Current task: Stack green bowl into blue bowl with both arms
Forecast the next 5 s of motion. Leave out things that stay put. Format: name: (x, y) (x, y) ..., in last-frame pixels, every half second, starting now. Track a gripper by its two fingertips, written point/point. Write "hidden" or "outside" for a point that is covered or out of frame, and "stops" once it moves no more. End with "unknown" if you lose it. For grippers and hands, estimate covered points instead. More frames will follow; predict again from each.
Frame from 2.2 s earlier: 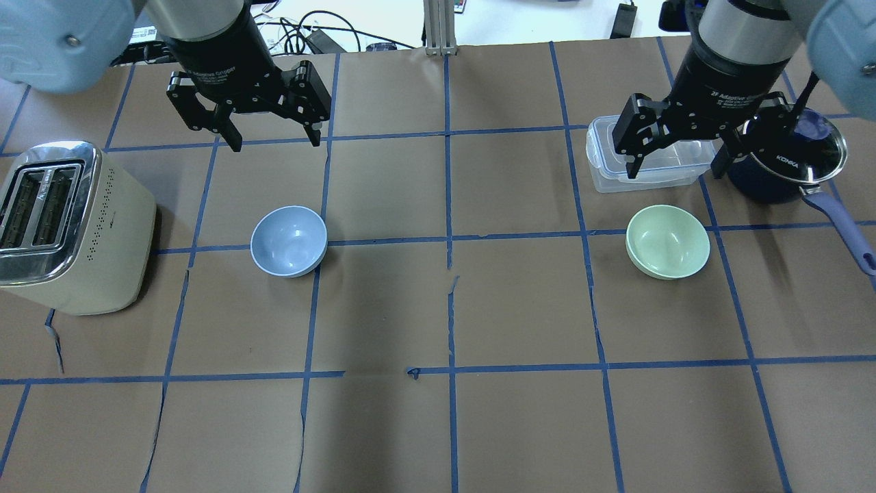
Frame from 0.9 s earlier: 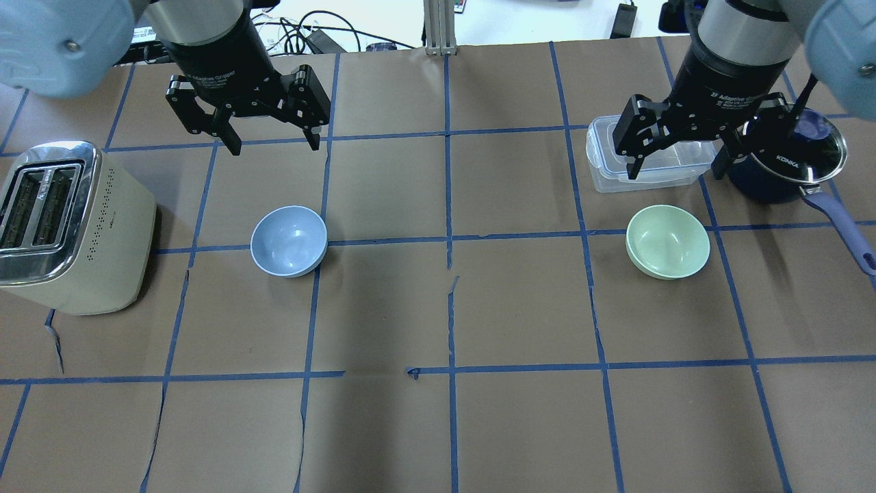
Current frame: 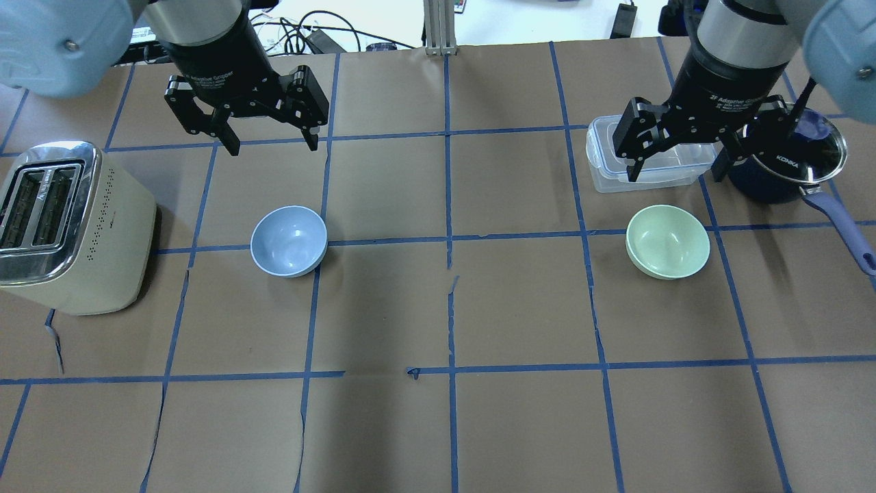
blue bowl: (289, 241) (289, 241) (289, 241) (289, 241) (287, 242) (298, 237) (343, 223) (419, 217) (441, 219) stops
green bowl: (668, 242) (668, 242) (668, 242) (668, 242) (668, 242) (668, 242) (668, 242) (668, 242) (670, 243) (679, 238) (686, 222)
robot's left gripper: (237, 151)/(308, 147) (235, 166)/(303, 161) (279, 202)/(333, 200) (301, 217)/(348, 216) (316, 237)/(333, 237) (329, 237)/(331, 237) (382, 212)/(384, 211) (457, 205)/(459, 205) (478, 212)/(480, 212) (469, 206)/(491, 203) (420, 172)/(477, 165)
robot's right gripper: (632, 177)/(710, 177) (632, 177)/(710, 178) (631, 180)/(708, 180) (616, 192)/(685, 194) (601, 207)/(661, 207) (622, 225)/(677, 225) (618, 235)/(670, 235) (615, 241)/(665, 241) (613, 249)/(659, 249) (631, 245)/(639, 245) (642, 223)/(645, 223)

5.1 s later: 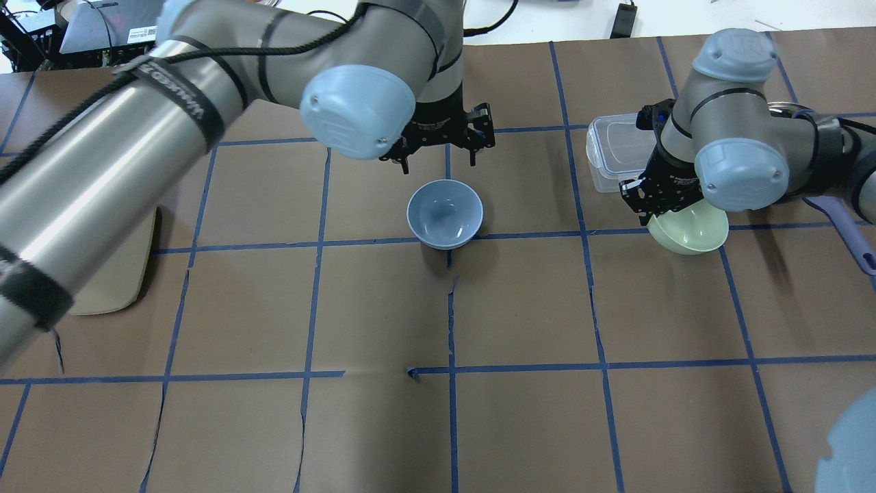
green bowl: (687, 220) (678, 203) (607, 177) (519, 168) (478, 174) (466, 185) (457, 195) (449, 203) (443, 208) stops
robot's left gripper: (411, 170)/(470, 162) (311, 174)/(381, 168) (249, 179)/(319, 177) (206, 153)/(278, 148) (206, 162)/(277, 158) stops
robot's right gripper: (643, 222)/(646, 222) (633, 203)/(636, 203) (560, 176)/(563, 176) (474, 167)/(477, 168) (434, 175)/(437, 175) (426, 186)/(429, 186) (419, 196)/(422, 196) (412, 195)/(427, 196) (398, 164)/(448, 168) (463, 119)/(517, 122) (550, 112)/(610, 110)

